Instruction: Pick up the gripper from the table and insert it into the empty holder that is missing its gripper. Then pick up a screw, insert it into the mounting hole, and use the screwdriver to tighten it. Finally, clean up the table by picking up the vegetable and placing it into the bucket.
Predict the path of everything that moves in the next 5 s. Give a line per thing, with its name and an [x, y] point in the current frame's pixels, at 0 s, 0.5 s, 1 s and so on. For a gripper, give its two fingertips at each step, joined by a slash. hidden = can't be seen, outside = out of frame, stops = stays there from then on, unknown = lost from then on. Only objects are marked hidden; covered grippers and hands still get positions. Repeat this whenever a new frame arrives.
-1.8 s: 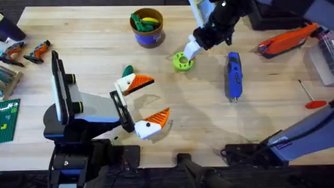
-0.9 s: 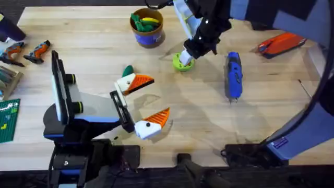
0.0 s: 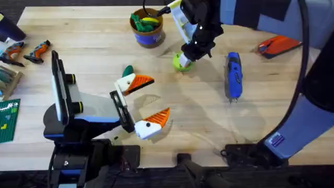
robot's right gripper: [188, 64]/[194, 60] [188, 63]/[191, 61] [190, 62]/[190, 62] [191, 61]/[191, 61] [197, 17]/[197, 17] [174, 37]/[174, 37] [134, 62]/[134, 62] [128, 76]/[128, 76] [129, 78]/[129, 78] stops

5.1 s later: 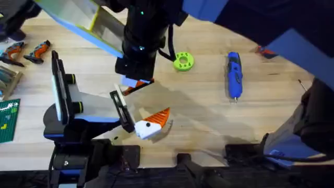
robot's right gripper: [130, 78]/[130, 78] [128, 78]/[128, 78] [128, 78]/[128, 78] [129, 77]/[129, 77] [130, 79]/[130, 79] [132, 82]/[132, 82] [131, 82]/[131, 82] [129, 81]/[129, 81] [129, 81]/[129, 81] [128, 81]/[128, 81] [126, 90]/[131, 70]

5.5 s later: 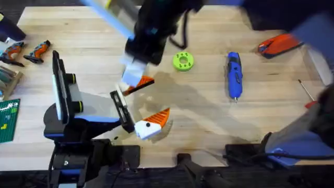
small black screw: hidden hidden [129, 80] [129, 80] [129, 80] [133, 90] [135, 97] stops
robot's left gripper: [155, 83]/[170, 108] [155, 83]/[170, 108] [155, 83]/[170, 108] [155, 83]/[170, 108] [155, 83]/[170, 108] [162, 95]/[162, 95] stops
robot's right gripper: [130, 75]/[140, 51] [146, 48]/[162, 25] [186, 49]/[206, 34] [234, 47]/[258, 44] [248, 44]/[273, 44] [248, 45]/[273, 46] [248, 46]/[274, 47] [240, 58]/[262, 60] [230, 65]/[249, 67] [227, 66]/[246, 67] [226, 68]/[244, 69]

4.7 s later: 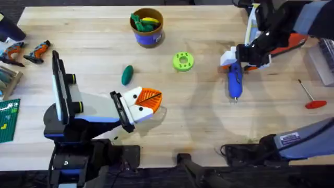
blue electric screwdriver: [235, 76] [235, 76] [235, 76] [235, 76] [236, 74] [227, 44] [217, 7] [202, 2] [187, 4] [171, 6] [154, 20]
robot's right gripper: [226, 67]/[245, 69] [226, 69]/[244, 71] [224, 70]/[243, 71] [227, 70]/[239, 71] [234, 71]/[234, 71] outside outside outside outside outside outside

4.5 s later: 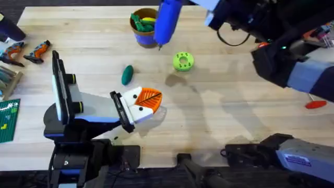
blue electric screwdriver: [171, 6] [154, 20] [137, 34] [132, 38] [127, 42] [126, 45] [124, 48] [123, 49] [123, 49] [123, 49] [114, 31]
robot's right gripper: outside outside [123, 26]/[123, 26] [115, 43]/[115, 43] [112, 44]/[112, 44] [111, 46]/[111, 46] [110, 50]/[110, 50] [109, 51]/[109, 51] [109, 51]/[109, 51] [109, 51]/[109, 51] [103, 40]/[103, 40]

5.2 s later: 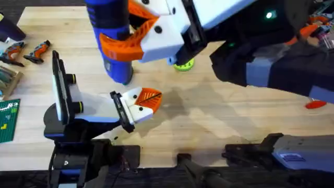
blue electric screwdriver: [111, 24] [142, 8] [211, 9] [241, 39] [238, 52] [235, 54] stops
robot's left gripper: [162, 95]/[162, 95] [162, 95]/[162, 95] [162, 95]/[162, 95] [162, 95]/[162, 95] [162, 95]/[162, 95] [159, 88]/[166, 101] [149, 76]/[167, 99] [123, 60]/[148, 74] [110, 49]/[137, 56] [86, 59]/[116, 60] [101, 65]/[126, 64]
robot's right gripper: [92, 24]/[92, 24] outside outside [233, 37]/[233, 37] [228, 51]/[228, 51] [223, 53]/[232, 32] [227, 22]/[257, 8] [254, 35]/[293, 35] [252, 67]/[287, 70] [248, 74]/[281, 77] [247, 71]/[280, 74]

